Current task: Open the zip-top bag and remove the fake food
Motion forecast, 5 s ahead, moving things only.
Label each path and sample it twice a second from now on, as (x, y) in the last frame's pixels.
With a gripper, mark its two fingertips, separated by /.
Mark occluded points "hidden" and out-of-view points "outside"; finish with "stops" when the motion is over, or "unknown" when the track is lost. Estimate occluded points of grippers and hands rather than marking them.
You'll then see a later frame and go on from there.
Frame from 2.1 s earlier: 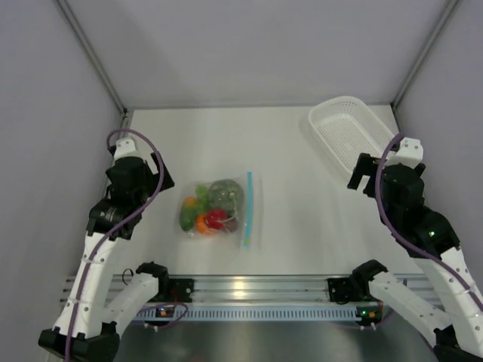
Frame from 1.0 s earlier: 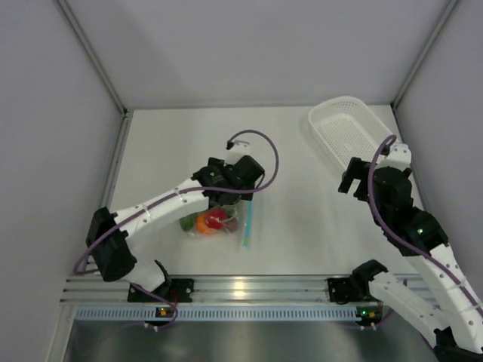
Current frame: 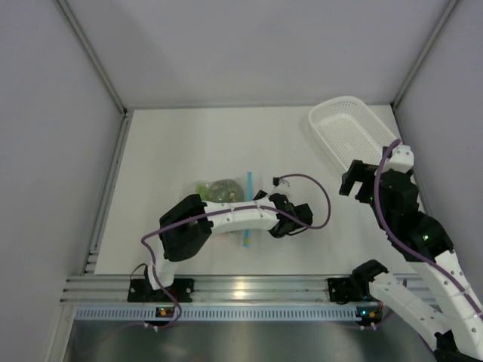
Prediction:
clear zip-top bag with blue seal: (219, 209) (220, 201) (232, 183) (235, 176) (232, 183) (232, 183) (232, 183) (233, 184) (236, 184) (249, 191) (263, 201)
green netted melon with stem: (226, 196) (224, 190) (230, 178) (233, 174) (229, 179) (229, 179) (229, 179) (229, 179) (229, 180) (239, 185) (252, 192)
red pomegranate: hidden hidden (224, 200) (232, 194) (235, 199) (236, 198) (236, 198) (238, 199) (243, 198) (258, 203) (272, 213)
small orange pumpkin: hidden (212, 220) (235, 204) (248, 194) (248, 197) (249, 196) (250, 196) (252, 196) (255, 193) (270, 198) (286, 208)
dark purple round fruit: (231, 224) (231, 216) (239, 193) (246, 181) (244, 185) (244, 185) (244, 186) (246, 186) (249, 184) (262, 188) (277, 197)
green and orange mango: hidden (193, 211) (220, 208) (238, 203) (241, 207) (242, 207) (242, 207) (243, 208) (249, 206) (265, 211) (280, 223)
light green grape bunch: (202, 198) (199, 195) hidden hidden (224, 192) (224, 192) (224, 192) (225, 193) (228, 194) (244, 201) (259, 208)
robot's left gripper: (243, 210)/(248, 213) (237, 199)/(237, 199) (238, 166)/(238, 166) (229, 162)/(229, 162) (226, 165)/(226, 165) (229, 163)/(229, 163) (229, 164)/(229, 164) (230, 164)/(230, 164) (230, 165)/(230, 165) (217, 143)/(245, 135) (264, 150)/(280, 174)
robot's right gripper: (345, 174)/(377, 179) (338, 178)/(369, 181) (308, 185)/(333, 178) (267, 207)/(284, 189) (252, 188)/(266, 172) (249, 186)/(255, 179) (248, 187)/(251, 183) (250, 186)/(251, 185) (255, 182)/(255, 182) (270, 182)/(270, 181) (281, 188)/(281, 188)

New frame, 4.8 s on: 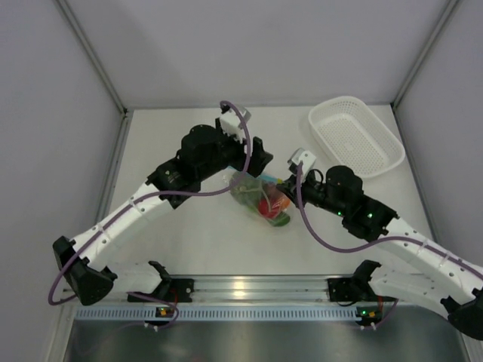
clear zip-top bag with blue seal: (258, 196) (266, 204) (266, 207) (265, 208) (265, 208) (265, 208) (267, 208) (271, 209) (276, 210) (280, 211) (280, 210)
green netted melon with stem: (247, 189) (255, 195) (255, 198) (254, 200) (253, 203) (253, 203) (255, 203) (259, 205) (263, 206) stops
red pomegranate: (269, 207) (274, 217) (275, 220) (277, 222) (278, 222) (279, 221) (280, 220) (284, 220) (288, 221) stops
small orange pumpkin: (280, 202) (289, 212) (290, 214) (290, 215) (291, 214) (291, 213) (292, 213) (296, 213) (301, 214) stops
dark purple round fruit: (272, 192) (280, 201) (280, 203) (280, 205) (280, 206) (280, 205) (281, 204) (285, 203) (289, 203) stops
green and orange mango: (276, 216) (283, 227) (285, 229) (287, 230) (289, 229) (290, 228) (291, 227) (295, 228) (300, 230) (305, 233) (304, 231)
light green grape bunch: (255, 206) (261, 211) (261, 214) (262, 216) (263, 218) (264, 218) (265, 218) (269, 220) (273, 222) (279, 226) (280, 227)
robot's left gripper: (247, 142)/(271, 155) (282, 160)/(286, 184) (286, 182)/(285, 192) (287, 186)/(287, 190) (286, 185)/(286, 192) (286, 183)/(285, 196) (286, 188)/(285, 194) (286, 190)/(286, 190) (282, 186)/(282, 186) (278, 187)/(278, 187) (267, 188)/(267, 188)
robot's right gripper: (277, 184)/(277, 184) (282, 194)/(283, 194) (282, 196)/(282, 196) (281, 198)/(282, 197) (282, 197)/(282, 197) (282, 195)/(282, 194) (283, 193)/(283, 193) (285, 192)/(285, 192) (293, 188)/(293, 188) (296, 190)/(297, 189) (302, 190)/(302, 190)

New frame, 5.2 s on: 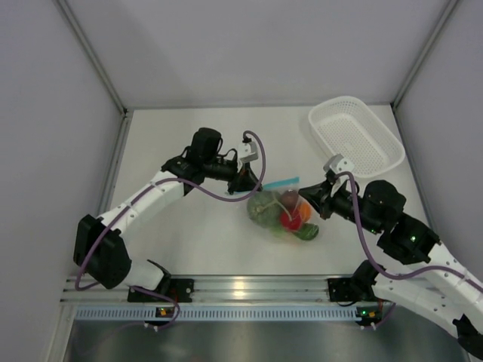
clear zip-top bag with blue seal: (279, 209) (272, 210) (270, 210) (268, 210) (277, 204) (284, 198) (288, 200) (298, 208) (297, 210) (290, 199) (282, 183)
green netted melon with stem: (265, 208) (261, 212) (258, 211) (257, 207) (265, 198) (272, 192) (277, 193) (288, 199) (286, 200) (280, 192) (273, 182)
red pomegranate: (291, 219) (292, 216) (289, 216) (285, 217) (290, 213) (297, 209) (298, 213) (302, 223) (301, 225) (300, 213) (299, 197)
small orange pumpkin: (302, 213) (291, 227) (287, 227) (283, 224) (295, 214) (305, 205) (308, 209) (319, 220) (317, 222) (308, 213) (297, 202)
dark purple round fruit: (290, 199) (287, 198) (285, 199) (285, 200) (295, 196) (304, 192) (307, 196) (311, 208) (309, 210) (304, 197) (297, 180)
green and orange mango: (303, 230) (302, 225) (298, 225) (294, 225) (297, 223) (303, 219) (305, 223) (310, 236) (309, 238) (306, 221) (303, 199)
light green grape bunch: (279, 228) (278, 229) (274, 228) (269, 224) (275, 218) (283, 212) (285, 214) (291, 219) (289, 220) (286, 213) (283, 203)
robot's left gripper: (262, 188)/(262, 188) (263, 192)/(263, 192) (262, 193)/(262, 193) (261, 188)/(261, 188) (259, 181)/(259, 181) (247, 171)/(247, 171) (237, 158)/(243, 174) (275, 151)/(281, 172) (285, 157)/(288, 176) (289, 175)/(289, 176) (271, 153)/(271, 153)
robot's right gripper: (299, 190)/(299, 189) (291, 191)/(309, 176) (283, 191)/(297, 175) (285, 187)/(285, 186) (303, 182)/(303, 182) (316, 182)/(316, 181) (313, 185)/(314, 185) (307, 191)/(307, 191) (305, 193)/(305, 193) (304, 194)/(305, 194) (303, 180)/(312, 175)

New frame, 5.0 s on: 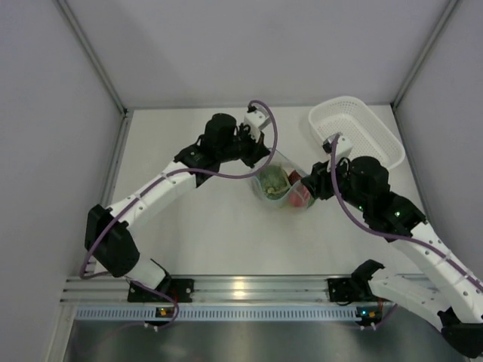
clear zip-top bag with blue seal: (281, 182) (244, 160) (246, 168) (244, 172) (244, 171) (244, 171) (245, 170) (247, 167) (250, 167) (250, 169) (251, 172)
green netted melon with stem: (272, 181) (226, 165) (241, 177) (242, 179) (242, 178) (242, 178) (245, 175) (256, 164) (268, 154) (289, 129) (329, 114)
red pomegranate: (299, 196) (250, 161) (252, 158) (254, 162) (254, 161) (254, 161) (252, 160) (250, 160) (251, 166) (257, 170) (257, 175)
small orange pumpkin: (296, 201) hidden (227, 178) hidden hidden hidden hidden (233, 178) stops
dark purple round fruit: (297, 179) (251, 150) (253, 151) (259, 156) (258, 156) (256, 155) (254, 153) (253, 148) hidden hidden (251, 161)
green and orange mango: (303, 198) hidden hidden hidden hidden hidden hidden hidden hidden hidden (247, 170)
light green grape bunch: (282, 202) (222, 176) (226, 194) (223, 193) (223, 193) (224, 193) (227, 193) (234, 193) (235, 192) (233, 194) (231, 196)
robot's left gripper: (269, 151)/(269, 151) (242, 138)/(242, 138) (246, 149)/(246, 149) (250, 151)/(250, 151) (250, 151)/(250, 151) (251, 152)/(251, 152) (249, 151)/(249, 151) (243, 147)/(243, 147) (246, 149)/(246, 149) (242, 148)/(242, 148) (237, 152)/(237, 152)
robot's right gripper: (303, 178)/(312, 173) (292, 163)/(305, 158) (276, 166)/(288, 163) (264, 162)/(276, 160) (259, 160)/(269, 159) (262, 165)/(264, 164) (264, 160)/(265, 160) (268, 144)/(269, 144) (272, 129)/(273, 129) (301, 93)/(303, 93) (349, 90)/(351, 90)

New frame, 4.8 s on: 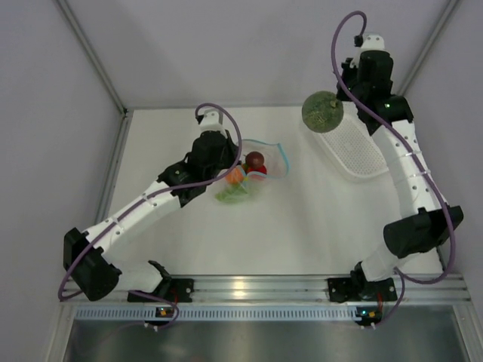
clear zip-top bag with blue seal: (251, 170) (249, 176) (250, 178) (251, 180) (252, 180) (251, 180) (252, 180) (256, 182) (253, 183) (255, 182) (257, 185)
green netted melon with stem: (322, 112) (344, 119) (349, 124) (350, 117) stops
red pomegranate: (257, 173) (257, 180) (257, 181) (258, 183) (258, 183) (258, 183) (259, 183) (268, 185) (267, 183) (267, 184) (271, 189)
small orange pumpkin: (235, 176) (232, 181) (232, 183) (233, 184) (234, 185) (234, 185) (235, 185) (244, 189) (241, 189) stops
dark purple round fruit: (254, 160) (245, 164) (245, 167) (247, 168) (248, 169) (247, 169) (248, 169) (253, 173) (253, 172) (254, 173) hidden
green and orange mango: (248, 168) (247, 175) (247, 176) (248, 177) (248, 178) (248, 178) (249, 179) (257, 184) stops
light green grape bunch: (232, 195) (229, 198) (230, 200) (231, 201) (231, 201) (231, 201) (233, 202) (247, 210) stops
robot's left gripper: (238, 149)/(238, 149) (236, 155)/(236, 155) (239, 160)/(239, 160) (243, 163)/(243, 163) (244, 164)/(244, 164) (243, 163)/(243, 163) (242, 161)/(242, 161) (246, 154)/(246, 154) (243, 158)/(243, 158) (243, 160)/(243, 160) (245, 165)/(245, 165)
robot's right gripper: (340, 84)/(341, 84) (360, 95)/(362, 95) (363, 104)/(364, 104) (361, 95)/(368, 95) (345, 101)/(371, 103) (325, 102)/(350, 105) (274, 149)/(288, 145) (257, 163)/(268, 160) (254, 169)/(267, 166) (254, 175)/(269, 171) (261, 185)/(279, 180)

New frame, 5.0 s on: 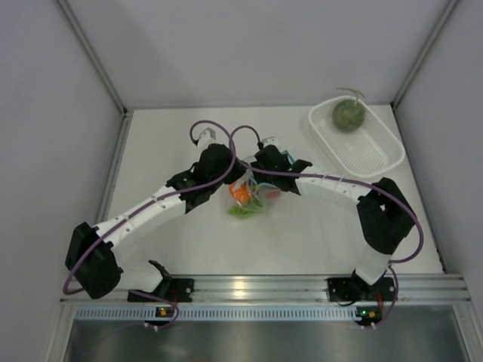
red pomegranate: (271, 189) (272, 188) (273, 186) hidden (278, 152) hidden (371, 140) (367, 142) (363, 143) (362, 143) (356, 147)
robot's right gripper: (261, 185)/(279, 180) (266, 193)/(282, 189) (265, 190)/(281, 185) (260, 174)/(277, 168) (268, 149)/(286, 143) (349, 127)/(368, 131) (366, 137)/(382, 143) (361, 132)/(383, 140) (353, 124)/(372, 130) (291, 138)/(302, 138) (266, 159)/(276, 156)

